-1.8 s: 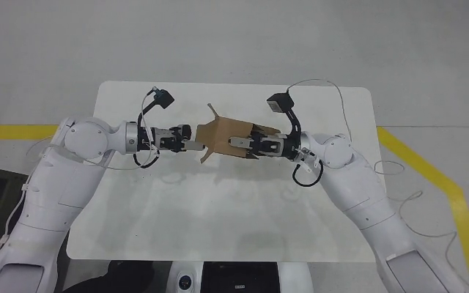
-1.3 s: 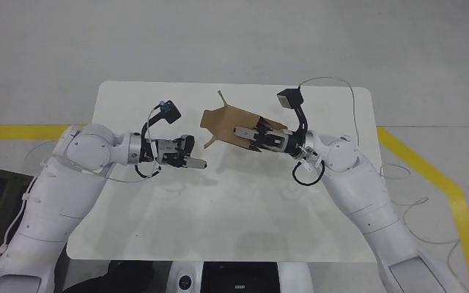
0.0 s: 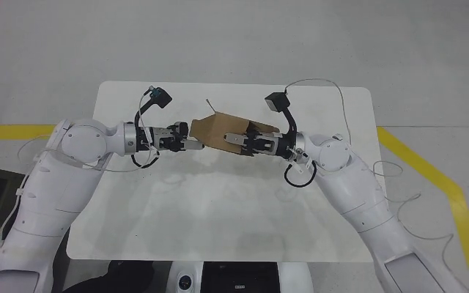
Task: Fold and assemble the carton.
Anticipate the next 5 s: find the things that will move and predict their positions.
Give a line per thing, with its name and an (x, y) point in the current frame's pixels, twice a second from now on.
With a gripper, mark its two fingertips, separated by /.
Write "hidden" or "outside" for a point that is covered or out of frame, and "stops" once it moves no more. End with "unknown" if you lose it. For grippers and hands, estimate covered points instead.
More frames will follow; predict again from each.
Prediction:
brown cardboard carton: (230, 134) (224, 144) (224, 146) (225, 147) (222, 164) (220, 168) (220, 162) (219, 156) (228, 148) (233, 145) (232, 145)
robot's left gripper: (187, 131)/(203, 146) (190, 133)/(205, 149) (191, 135)/(206, 152) (189, 132)/(203, 145) (181, 127)/(195, 134) (187, 135)/(201, 144) (188, 137)/(201, 146) (189, 138)/(202, 147) (188, 137)/(200, 146) (184, 131)/(197, 142) (179, 131)/(199, 140)
robot's right gripper: (224, 137)/(224, 137) (218, 149)/(218, 149) (219, 148)/(219, 148) (220, 151)/(220, 151) (220, 175)/(220, 175) (221, 165)/(221, 165) (219, 157)/(219, 157) (216, 159)/(216, 159) (220, 153)/(220, 153) (229, 148)/(229, 148) (227, 149)/(227, 149)

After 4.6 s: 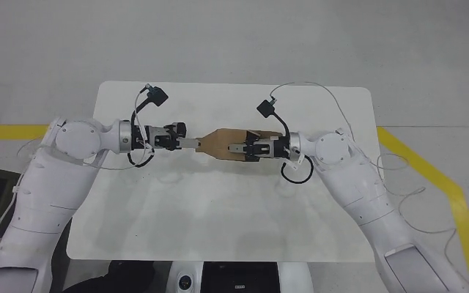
brown cardboard carton: (233, 145) (232, 145) (228, 147) (225, 146) (222, 148) (221, 148) (223, 147) (220, 151) (220, 151) (228, 151) (231, 155)
robot's left gripper: (185, 132)/(199, 145) (178, 131)/(199, 139) (183, 135)/(201, 143) (186, 138)/(200, 146) (192, 141)/(201, 150) (195, 143)/(202, 152) (196, 142)/(203, 151) (196, 141)/(203, 149) (197, 143)/(204, 152) (190, 135)/(199, 144) (182, 118)/(193, 144)
robot's right gripper: (228, 148)/(228, 148) (226, 150)/(226, 149) (220, 153)/(220, 153) (216, 151)/(216, 151) (213, 153)/(213, 153) (214, 152)/(214, 152) (216, 150)/(216, 150) (211, 156)/(211, 155) (211, 156)/(211, 155) (220, 156)/(220, 156) (223, 157)/(223, 157)

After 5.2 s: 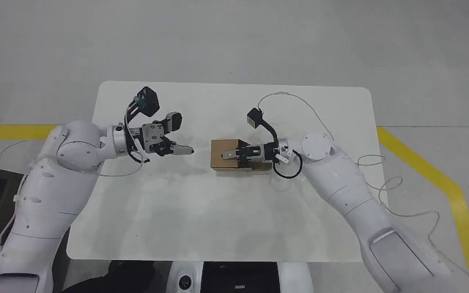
robot's left gripper: (181, 119)/(192, 153) (183, 123)/(195, 164) (195, 130)/(204, 174) (202, 132)/(210, 175) (208, 131)/(216, 174) (208, 131)/(217, 173) (212, 134)/(220, 176) (214, 135)/(221, 177) (211, 134)/(218, 175) stops
robot's right gripper: (221, 156)/(221, 156) (218, 147)/(223, 154) (230, 147)/(233, 152) (243, 151)/(249, 149) (245, 152)/(251, 147) (246, 154)/(246, 154) (248, 168)/(249, 168) (240, 161)/(240, 161) (229, 159)/(229, 159) (234, 160)/(234, 160) (241, 167)/(241, 167)

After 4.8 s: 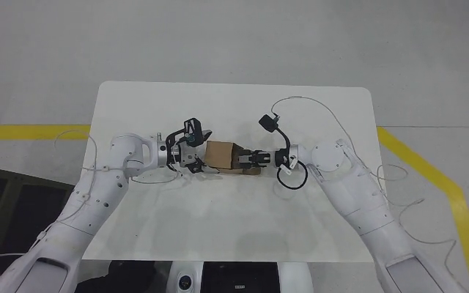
robot's right gripper: (238, 160)/(238, 160) (241, 175)/(242, 175) (233, 170)/(234, 170) (226, 162)/(226, 162) (221, 159)/(221, 159) (235, 156)/(235, 156) (241, 148)/(241, 148) (234, 157)/(234, 157) (227, 158)/(228, 158) (220, 158)/(220, 158) (214, 160)/(214, 160)

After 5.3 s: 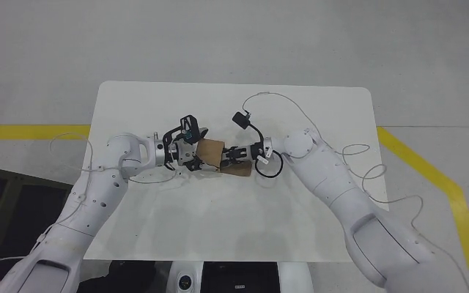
robot's right gripper: (215, 158)/(215, 158) (234, 153)/(235, 153) (250, 170)/(254, 171) (247, 167)/(252, 169) (236, 162)/(241, 163) (231, 155)/(237, 156) (232, 151)/(234, 152) (231, 153)/(234, 154) (227, 155)/(229, 156) (223, 158)/(225, 158) (219, 157)/(223, 157)

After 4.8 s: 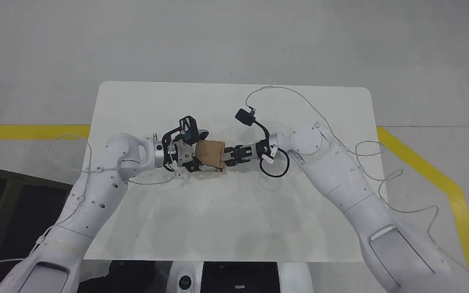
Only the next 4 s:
robot's left gripper: (206, 132)/(216, 172) (206, 132)/(215, 172) (205, 132)/(215, 172) (205, 132)/(215, 172) (202, 131)/(212, 169) (181, 107)/(197, 137) (152, 87)/(172, 109) (125, 66)/(148, 86) (121, 61)/(144, 82)
robot's right gripper: (219, 158)/(223, 158) (223, 156)/(225, 156) (221, 164)/(221, 164) (218, 162)/(218, 162) (226, 155)/(226, 155) (235, 147)/(238, 144) (263, 129)/(276, 107) (303, 101)/(342, 76) (303, 100)/(345, 74)

